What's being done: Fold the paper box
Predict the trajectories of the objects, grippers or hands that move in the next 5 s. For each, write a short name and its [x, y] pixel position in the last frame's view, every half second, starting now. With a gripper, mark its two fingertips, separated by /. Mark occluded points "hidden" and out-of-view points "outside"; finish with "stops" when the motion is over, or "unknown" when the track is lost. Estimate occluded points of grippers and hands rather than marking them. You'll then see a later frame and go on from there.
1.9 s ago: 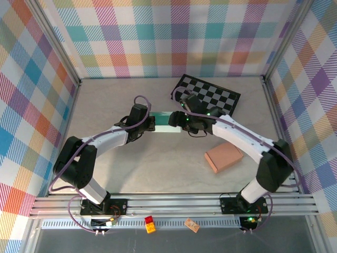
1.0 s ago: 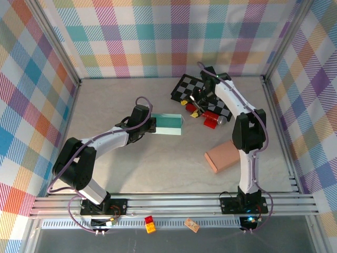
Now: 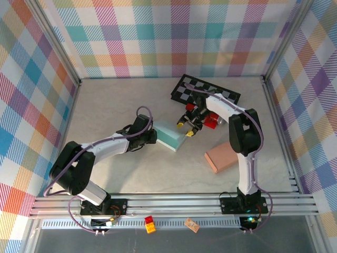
robot's left gripper: [151, 135]/[155, 135] [147, 138]/[153, 137] [139, 109]/[147, 104] [155, 120]/[160, 117] [155, 129]/[159, 128] [150, 135]/[157, 132] [151, 142]/[158, 139] [148, 136]/[155, 133] [151, 138]/[157, 135] [154, 138]/[157, 137] [155, 139]/[157, 138]
robot's right gripper: [179, 129]/[186, 135] [181, 128]/[188, 135] [184, 128]/[190, 136] [180, 129]/[186, 138] [180, 131]/[184, 137] [180, 136]/[189, 144] [178, 140]/[186, 145] [180, 139]/[188, 142] [180, 140]/[186, 143] [180, 140]/[185, 142] [180, 139]/[190, 144]

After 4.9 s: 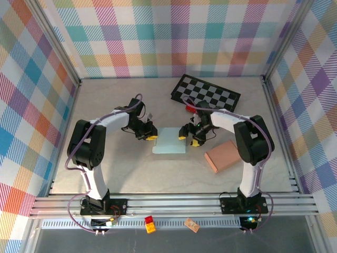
robot's left gripper: [155, 138]/[157, 137] [156, 138]/[157, 138] [154, 139]/[155, 139] [154, 139]/[155, 139] [151, 139]/[154, 138] [146, 130]/[150, 129] [158, 130]/[163, 134] [157, 136]/[163, 154] [157, 137]/[163, 156] [160, 138]/[166, 155] [164, 137]/[169, 151]
robot's right gripper: [180, 139]/[190, 144] [178, 135]/[188, 141] [177, 132]/[186, 138] [174, 133]/[181, 138] [172, 131]/[177, 136] [172, 130]/[175, 135] [174, 132]/[178, 139] [178, 135]/[181, 142] [178, 137]/[181, 144] [179, 137]/[183, 145] [184, 137]/[189, 148]

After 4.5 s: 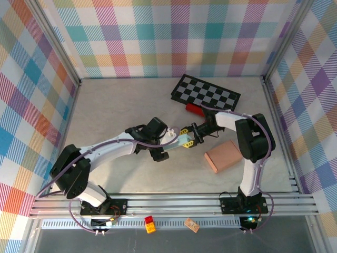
robot's left gripper: [160, 138]/[166, 155] [164, 137]/[169, 151] [165, 137]/[170, 150] [166, 136]/[171, 148] stops
robot's right gripper: [180, 137]/[183, 145] [184, 136]/[189, 148] [194, 126]/[202, 138] [201, 132]/[209, 131] [191, 134]/[197, 131] [191, 135]/[194, 133] [192, 133]/[192, 133] stops

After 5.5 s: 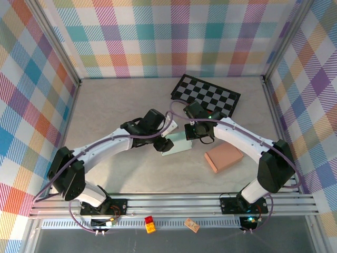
robot's left gripper: [163, 135]/[170, 144] [149, 140]/[157, 143] [152, 140]/[158, 141] [155, 137]/[160, 138] [158, 137]/[159, 138] [159, 136]/[159, 136] stops

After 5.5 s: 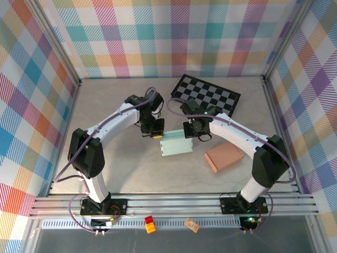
robot's left gripper: [160, 137]/[160, 137] [161, 139]/[161, 139] [161, 141]/[161, 141] [161, 142]/[161, 142] [160, 144]/[160, 144] [160, 145]/[160, 145] [157, 148]/[163, 149] [156, 142]/[164, 140] [156, 146]/[162, 143] [157, 148]/[161, 146] [158, 148]/[161, 147]
robot's right gripper: [191, 133]/[191, 133] [192, 135]/[192, 135] [187, 140]/[196, 140] [188, 136]/[199, 144] [190, 137]/[197, 148] [190, 141]/[195, 150] [190, 143]/[195, 151] stops

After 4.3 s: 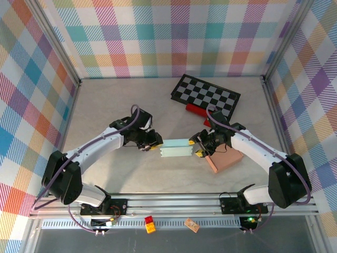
light blue paper box: [176, 148] [176, 148] [176, 148] [176, 148] [176, 146] [175, 145] [174, 144] [171, 145] stops
robot's left gripper: [157, 146]/[161, 144] [158, 148]/[161, 146] [159, 148]/[161, 146] [159, 147]/[161, 146] [160, 147]/[163, 146] [161, 147]/[164, 146] [153, 144]/[160, 142] [148, 136]/[154, 133] [148, 137]/[154, 135] [136, 140]/[147, 136] [110, 136]/[129, 130]
robot's right gripper: [190, 145]/[196, 153] [190, 145]/[195, 153] [192, 142]/[197, 150] [193, 142]/[200, 151] [188, 134]/[194, 152] [184, 138]/[187, 150] [179, 135]/[182, 145] [174, 133]/[180, 145] [181, 141]/[192, 154] [205, 126]/[221, 136] [236, 135]/[256, 143]

